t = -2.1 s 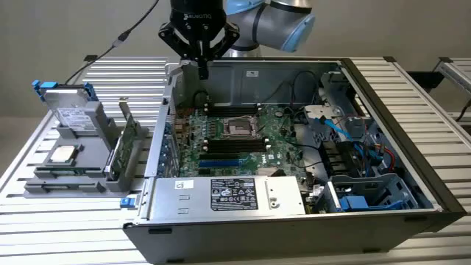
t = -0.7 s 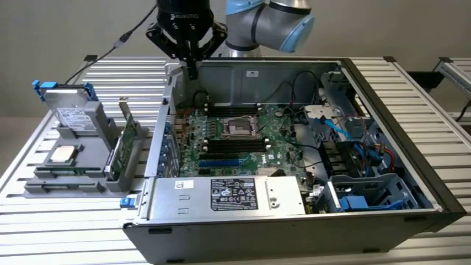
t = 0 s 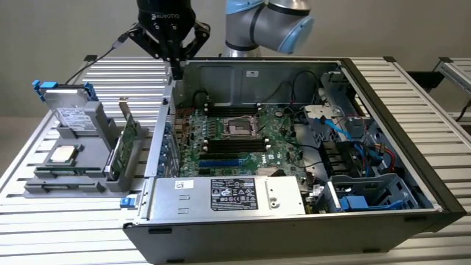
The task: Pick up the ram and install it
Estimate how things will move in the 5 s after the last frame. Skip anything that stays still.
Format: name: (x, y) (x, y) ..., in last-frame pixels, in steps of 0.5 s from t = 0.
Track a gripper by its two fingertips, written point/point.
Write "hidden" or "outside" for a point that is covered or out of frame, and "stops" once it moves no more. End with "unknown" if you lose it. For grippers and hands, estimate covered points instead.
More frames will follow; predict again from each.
gripper: (177, 75)/(177, 75) (164, 76)/(164, 76) (152, 76)/(151, 76) (138, 76)/(138, 76) (124, 77)/(124, 77) (109, 78)/(109, 78) (96, 80)/(96, 80) (83, 82)/(83, 82) (70, 84)/(70, 84) (60, 89)/(60, 89) (53, 96)/(53, 96)

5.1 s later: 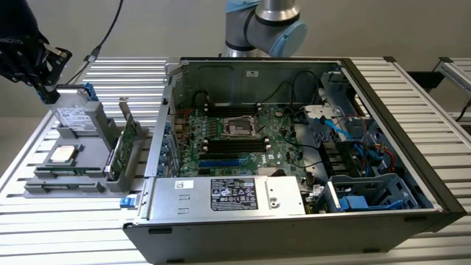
gripper: (52, 98)/(52, 98) (48, 105)/(48, 105) (47, 110)/(47, 110) (45, 116)/(45, 116) (42, 121)/(42, 121) stops

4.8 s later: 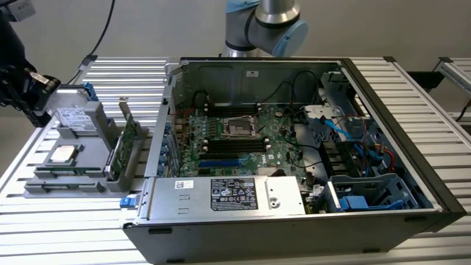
gripper: (42, 121)/(42, 121) (41, 121)/(41, 121) (41, 122)/(41, 122) (41, 123)/(41, 123) (41, 124)/(41, 124) (41, 126)/(41, 126) (41, 127)/(41, 127) (42, 129)/(42, 129) (42, 130)/(42, 131) stops

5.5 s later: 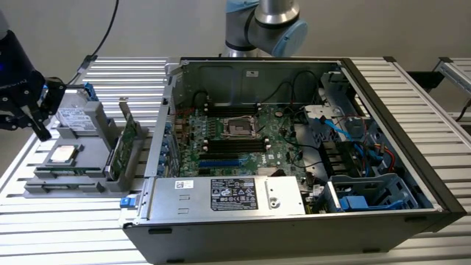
gripper: (44, 135)/(44, 135) (44, 137)/(44, 137) (45, 139)/(45, 139) (46, 140)/(46, 140) (47, 142)/(47, 142) stops

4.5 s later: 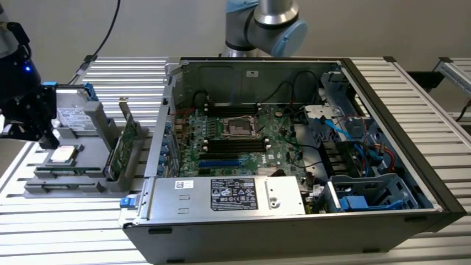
gripper: (50, 145)/(50, 145) (49, 143)/(49, 143) (50, 142)/(48, 145) (53, 138)/(45, 149) (54, 141)/(46, 152) (53, 144)/(45, 155) (51, 147)/(44, 157) (52, 149)/(45, 160) (52, 153)/(45, 165) (54, 156)/(47, 167) (55, 160)/(49, 171)

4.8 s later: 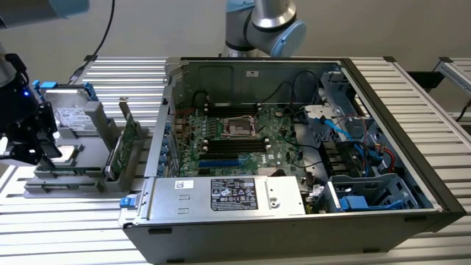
gripper: (55, 158)/(49, 169) (56, 162)/(50, 173) (57, 166)/(52, 177) (60, 169)/(55, 180) (63, 171)/(58, 183) (66, 174)/(61, 185) (68, 176)/(64, 188) (70, 179)/(66, 190) (72, 181)/(68, 192) (72, 181)/(68, 192) (71, 186)/(70, 188)

